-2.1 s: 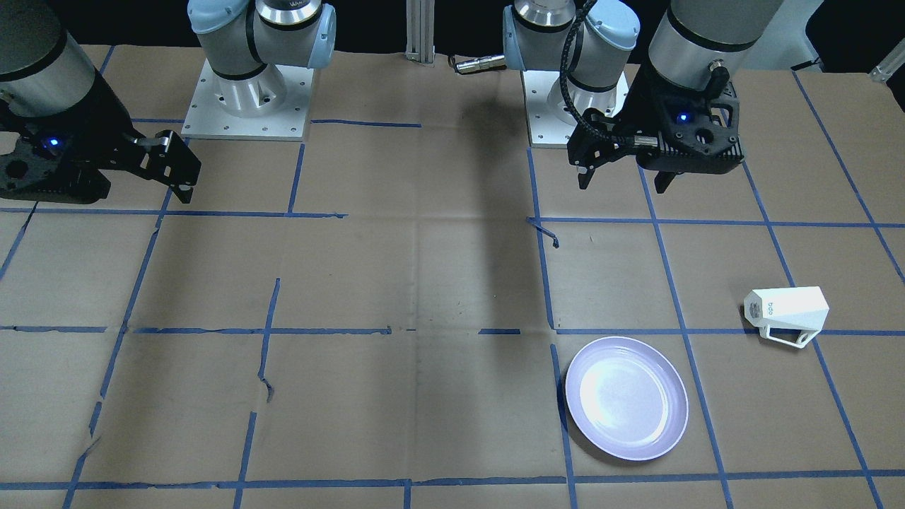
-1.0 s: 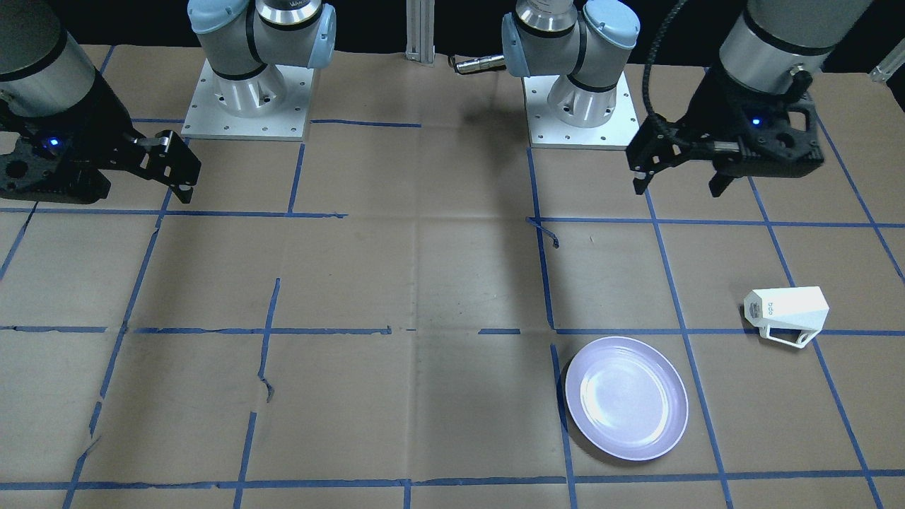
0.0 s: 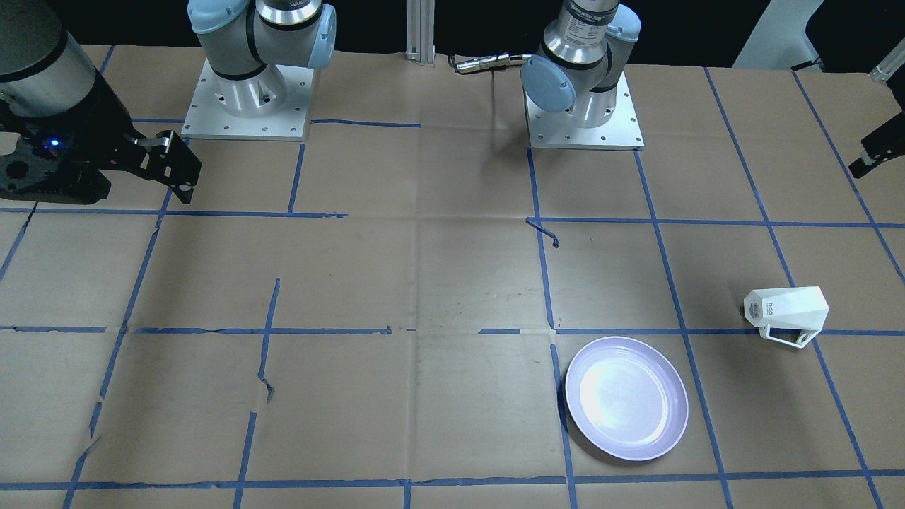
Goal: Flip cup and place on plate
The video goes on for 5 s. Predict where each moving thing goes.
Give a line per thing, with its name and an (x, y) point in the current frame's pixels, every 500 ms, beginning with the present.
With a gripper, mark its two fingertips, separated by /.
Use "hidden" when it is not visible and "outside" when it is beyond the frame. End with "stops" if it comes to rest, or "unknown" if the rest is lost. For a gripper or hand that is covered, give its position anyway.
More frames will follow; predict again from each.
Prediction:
white faceted cup with handle: (786, 311) (786, 311) (786, 311) (786, 311) (786, 311) (786, 311) (789, 306) (792, 300) (790, 302) (775, 322) (735, 342)
robot's left gripper: outside/(852, 175) outside/(872, 208) (901, 265)/(862, 255) (874, 300)/(843, 285) (845, 308)/(824, 291) (820, 316)/(806, 298) (803, 313)/(797, 301) (802, 295)/(801, 294) (813, 285)/(812, 283) (784, 304)/(782, 302) (708, 341)/(706, 340)

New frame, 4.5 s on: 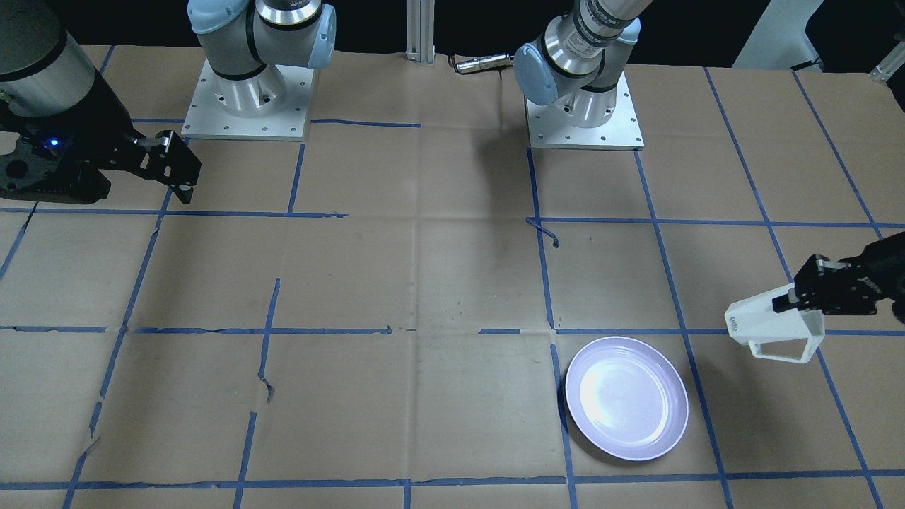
white faceted cup with handle: (774, 324) (732, 344) (690, 363) (648, 383) (639, 382) stops
robot's left gripper: (779, 307)/(776, 305) (703, 344)/(701, 342) (654, 367)/(651, 366) (631, 369)/(628, 368) (627, 369)/(624, 367) (629, 371)/(621, 367) (654, 369)/(613, 351) (675, 301)/(611, 286) (650, 232)/(583, 227) (639, 224)/(570, 218) (640, 220)/(570, 214)

